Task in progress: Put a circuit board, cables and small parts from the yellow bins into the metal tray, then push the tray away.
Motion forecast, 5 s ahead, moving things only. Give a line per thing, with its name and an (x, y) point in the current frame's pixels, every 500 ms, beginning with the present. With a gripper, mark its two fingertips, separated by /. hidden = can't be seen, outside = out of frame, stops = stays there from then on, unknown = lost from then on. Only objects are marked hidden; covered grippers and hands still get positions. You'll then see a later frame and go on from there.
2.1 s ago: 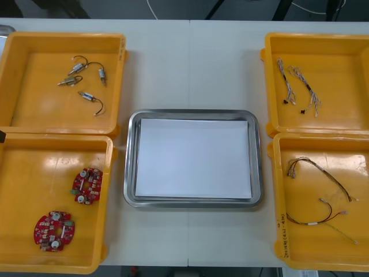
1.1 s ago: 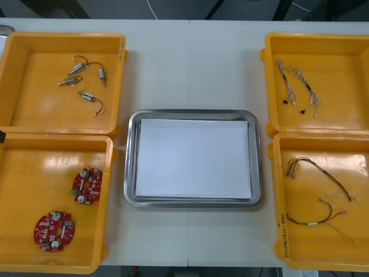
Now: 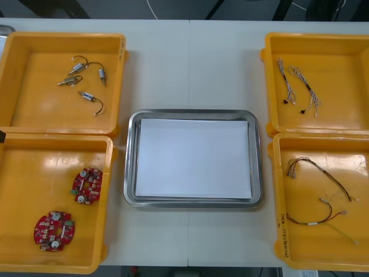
robot's left gripper: (2, 140)/outside (2, 140)/outside (2, 140)/outside (2, 140)/outside (2, 140)/outside (3, 147)/outside (4, 149)/outside (7, 148)/outside (23, 161)/outside (39, 178)/(17, 190) (53, 193)/(32, 203)
robot's right gripper: outside outside outside outside outside outside outside outside outside (345, 196)/(367, 210) (331, 202)/(347, 222)

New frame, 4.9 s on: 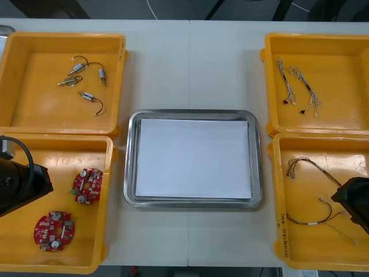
round red circuit board: (54, 231) (54, 231) (54, 231) (54, 231) (54, 231) (55, 231) (56, 231) (51, 228) (44, 213) (41, 191) (86, 181)
multicoloured cable harness: (318, 220) (318, 220) (318, 220) (318, 220) (318, 220) (317, 220) (317, 218) (319, 215) (332, 203) (353, 185) (368, 171)
robot's left gripper: (49, 190)/(28, 201) (62, 199)/(42, 209) (66, 202)/(46, 212) (70, 209)/(51, 219) (72, 209)/(53, 219) (72, 211)/(53, 220) (67, 215)/(61, 218) (67, 214)/(61, 217) (38, 204)/(31, 208) (56, 171)/(48, 174) (104, 170)/(97, 170)
robot's right gripper: (334, 200)/(350, 219) (318, 201)/(330, 221) (304, 204)/(314, 224) (302, 208)/(311, 227) (297, 211)/(306, 231) (296, 208)/(303, 227) (299, 213)/(302, 221) (301, 217)/(301, 217) (329, 217)/(329, 218) (361, 189)/(361, 189) outside

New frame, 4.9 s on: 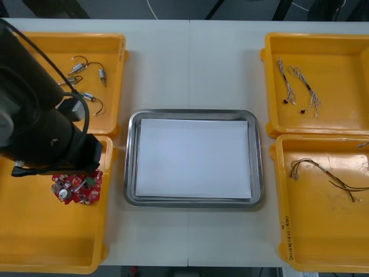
round red circuit board: (77, 181) (123, 181) (148, 181) (153, 180) stops
multicoloured cable harness: (368, 173) (368, 163) (368, 150) (368, 139) (368, 137) (365, 140) (343, 142) (307, 143) (265, 156) (243, 175) (220, 166)
robot's left gripper: (93, 170)/(86, 170) (148, 172)/(141, 171) (169, 174)/(163, 173) (170, 175)/(164, 175) (171, 174)/(162, 173) (177, 173)/(159, 172) (163, 149)/(143, 150) (132, 116)/(111, 121) (95, 105)/(75, 105) (84, 92)/(64, 89) (74, 78)/(56, 76)
robot's right gripper: outside outside outside outside outside outside (365, 147)/(365, 147) (321, 143)/(321, 142) (267, 153)/(267, 153) (250, 173)/(251, 172) (228, 166)/(228, 165)

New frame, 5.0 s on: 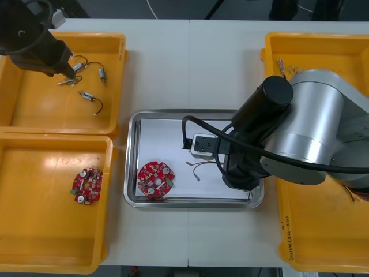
multicoloured cable harness: (220, 166) (212, 167) stops
small silver motor with wire: (70, 81) (70, 81) (70, 81) (70, 81) (71, 81) (72, 80) (72, 80) (66, 73) (65, 68) (71, 67) (94, 76)
robot's left gripper: (74, 78)/(56, 76) (60, 72)/(44, 67) (71, 75)/(55, 71) (74, 81)/(59, 77) (82, 85)/(68, 81) (79, 85)/(74, 84) (78, 86)/(74, 85) (70, 79)/(66, 78) (63, 78)/(59, 76) (72, 72)/(67, 71) (101, 79)/(95, 78)
robot's right gripper: (228, 166)/(228, 165) (221, 168)/(221, 168) (219, 169)/(219, 169) (220, 177)/(221, 164) (222, 181)/(222, 162) (233, 165)/(236, 143) (243, 123)/(252, 101) (285, 96)/(298, 76) (328, 83)/(346, 69) (341, 86)/(359, 76) (337, 77)/(355, 70)

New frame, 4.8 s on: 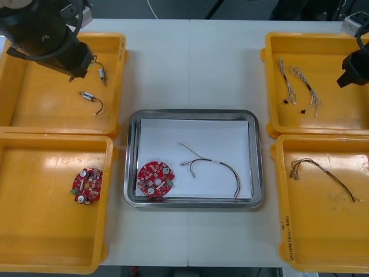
small silver motor with wire: (81, 69) (113, 87) hidden hidden hidden hidden (145, 133) stops
white cable bundle: (307, 89) (307, 89) (307, 89) (307, 89) (307, 89) (307, 89) (307, 89) (317, 83) (314, 64) (290, 73) (261, 91)
robot's left gripper: (85, 76)/(79, 74) (122, 92)/(116, 92) (140, 120)/(135, 119) (147, 132)/(142, 132) (152, 137)/(147, 136) (157, 137)/(140, 134) (159, 127)/(141, 125) (133, 106)/(112, 109) (106, 81)/(86, 80) (88, 71)/(69, 71) (83, 61)/(66, 61)
robot's right gripper: (339, 85)/(357, 78) (332, 73)/(350, 67) (317, 75)/(333, 70) (308, 89)/(323, 86) (301, 96)/(316, 94) (302, 95)/(315, 93) (308, 94)/(309, 94) (320, 83)/(320, 83) (320, 65)/(320, 65) (290, 61)/(290, 61) (259, 85)/(259, 85)

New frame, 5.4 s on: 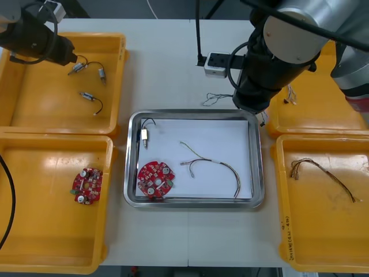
white cable bundle: (238, 104) (225, 122) (219, 133) (218, 137) stops
small silver motor with wire: (78, 66) (78, 66) (78, 66) hidden hidden hidden hidden hidden (74, 66) (88, 67) (98, 68)
robot's left gripper: (77, 61)/(61, 57) (79, 67)/(64, 64) (88, 70)/(73, 66) (88, 68)/(73, 64) (89, 68)/(74, 63) (87, 70)/(77, 66) (86, 69)/(82, 68) (88, 73)/(84, 72) (74, 66)/(69, 64) (88, 69)/(82, 68) (110, 74)/(105, 73)
robot's right gripper: (240, 100)/(241, 99) (224, 117)/(224, 117) (219, 128)/(219, 128) (219, 133)/(219, 131) (216, 142)/(215, 125) (224, 142)/(223, 123) (238, 121)/(244, 101) (271, 111)/(288, 99) (322, 113)/(343, 107) (352, 128)/outside (359, 134)/outside

